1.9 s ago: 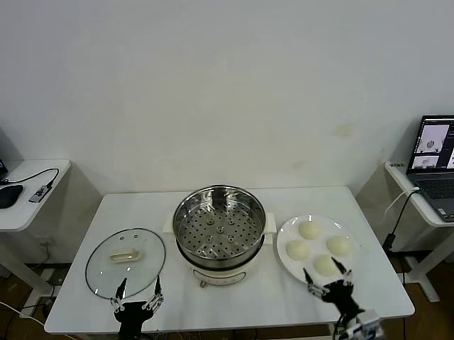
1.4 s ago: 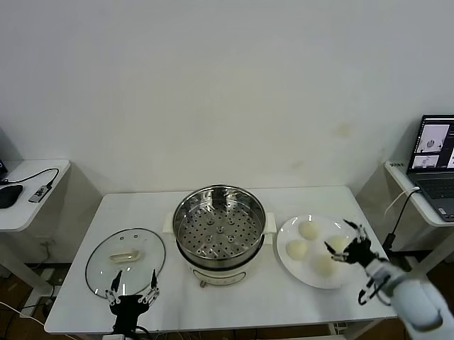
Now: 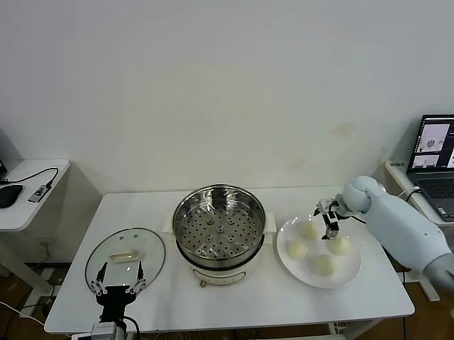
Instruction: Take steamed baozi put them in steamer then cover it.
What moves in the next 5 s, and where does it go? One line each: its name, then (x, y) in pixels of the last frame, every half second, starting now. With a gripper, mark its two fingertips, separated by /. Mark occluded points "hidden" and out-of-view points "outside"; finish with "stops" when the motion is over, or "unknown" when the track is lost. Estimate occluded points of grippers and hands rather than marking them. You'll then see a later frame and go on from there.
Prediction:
white baozi: (309, 229) (309, 229) (309, 229) (307, 218) (283, 183) (244, 179) (222, 194) (219, 202) (217, 206) stops
robot's left gripper: (106, 262)/(140, 262) (104, 262)/(139, 262) (104, 261)/(139, 260) (106, 261)/(140, 260) (111, 260)/(145, 260) (107, 259)/(141, 258) (104, 258)/(139, 257) (106, 258)/(139, 257) (106, 258)/(139, 257) (104, 254)/(138, 253) (109, 252)/(143, 252)
robot's right gripper: (315, 218)/(321, 241) (309, 221)/(315, 243) (310, 225)/(315, 240) (311, 213)/(315, 228) (288, 172)/(293, 188) (234, 170)/(243, 186) (213, 194)/(228, 204) (212, 204)/(228, 210) (208, 201)/(229, 209) (225, 181)/(246, 199) (290, 195)/(301, 221)

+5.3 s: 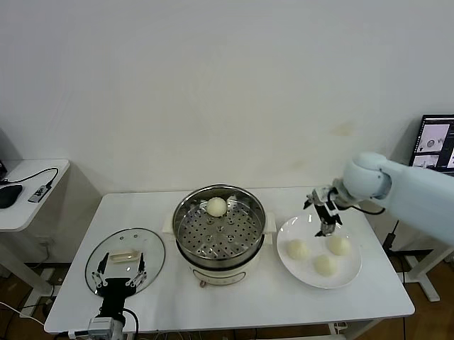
white baozi: (297, 249) (297, 249) (297, 249) (297, 248) (300, 237) (296, 209) (252, 196) (208, 207) (196, 221) (195, 224) (195, 227)
robot's right gripper: (306, 214)/(316, 240) (306, 231)/(315, 255) (299, 237)/(307, 261) (295, 242)/(301, 264) (299, 238)/(303, 254) (296, 198)/(300, 216) (243, 184)/(246, 203) (206, 201)/(208, 220) (195, 215)/(197, 234) (206, 205)/(209, 231) (266, 203)/(275, 229)

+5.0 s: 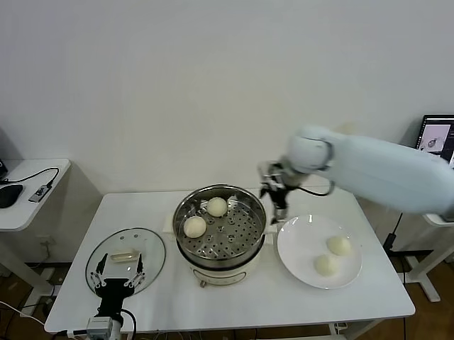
white baozi: (326, 265) (326, 265) (326, 265) (326, 265) (327, 261) (323, 238) (296, 211) (244, 212) (228, 224) (221, 237) (218, 243)
robot's right gripper: (266, 203)/(275, 229) (317, 229)/(328, 256) (332, 251)/(342, 278) (326, 255)/(335, 281) (321, 259)/(327, 276) (324, 238)/(329, 254) (292, 188)/(298, 204) (234, 202)/(245, 217) (212, 229)/(227, 240) (210, 239)/(227, 247) (208, 232)/(234, 245)

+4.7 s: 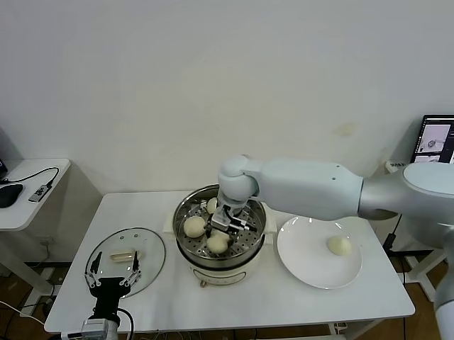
white baozi: (339, 245) (339, 245) (339, 245) (339, 245) (339, 245) (339, 245) (339, 245) (340, 242) (328, 215) (275, 197) (243, 205)
robot's left gripper: (100, 252)/(135, 252) (100, 249)/(135, 249) (101, 246)/(136, 247) (102, 249)/(137, 250) (102, 251)/(136, 252) (98, 250)/(133, 251) (98, 250)/(133, 251) (97, 249)/(133, 249) (97, 247)/(133, 247) (93, 245)/(129, 246) (89, 247)/(125, 246)
robot's right gripper: (209, 241)/(228, 250) (212, 222)/(237, 236) (254, 195)/(270, 220) (316, 208)/(325, 233) (339, 228)/(346, 252) (338, 234)/(344, 257) (338, 239)/(343, 258) (340, 238)/(344, 254) (326, 209)/(330, 226) (276, 185)/(278, 203) (239, 201)/(241, 218)

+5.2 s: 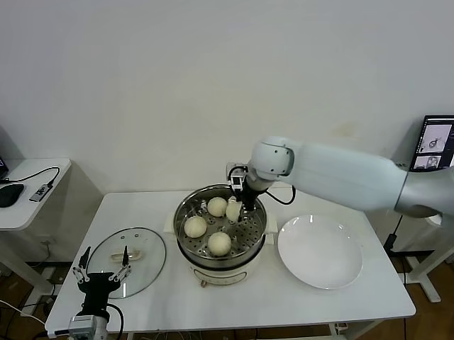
white baozi: (236, 210) (239, 220) stops
robot's left gripper: (88, 247)/(125, 246) (89, 247)/(125, 247) (90, 246)/(126, 246) (90, 244)/(126, 245) (98, 244)/(133, 246) (93, 246)/(128, 251) (92, 252)/(117, 264) (108, 253)/(122, 270) (111, 244)/(121, 262) (113, 233)/(122, 251) (116, 229)/(123, 246)
robot's right gripper: (239, 206)/(240, 224) (242, 214)/(243, 231) (242, 206)/(244, 231) (241, 197)/(239, 224) (245, 182)/(233, 209) (295, 188)/(270, 204) (353, 214)/(323, 220) (373, 232)/(342, 234) (373, 241)/(342, 241) (368, 246)/(337, 247) (362, 250)/(332, 251)

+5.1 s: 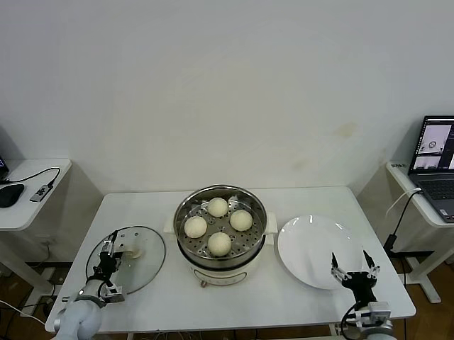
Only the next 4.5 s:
glass lid with cream handle: (126, 261) (125, 261) (124, 260) (110, 249) (106, 237) (144, 220) (188, 215) (214, 216) (220, 219) (221, 220)
robot's left gripper: (116, 230)/(122, 245) (120, 237)/(122, 241) (118, 236)/(119, 238) (102, 227)/(103, 229) (93, 206)/(95, 208) (139, 190)/(140, 192) (187, 186)/(187, 188) (212, 188)/(213, 190) (219, 191)/(219, 193) (220, 193)/(220, 195)
robot's right gripper: (361, 250)/(331, 251) (356, 252)/(327, 254) (353, 252)/(324, 256) (349, 252)/(320, 257) (347, 253)/(318, 259) (342, 253)/(313, 258) (338, 254)/(310, 259) (337, 254)/(309, 259) stops

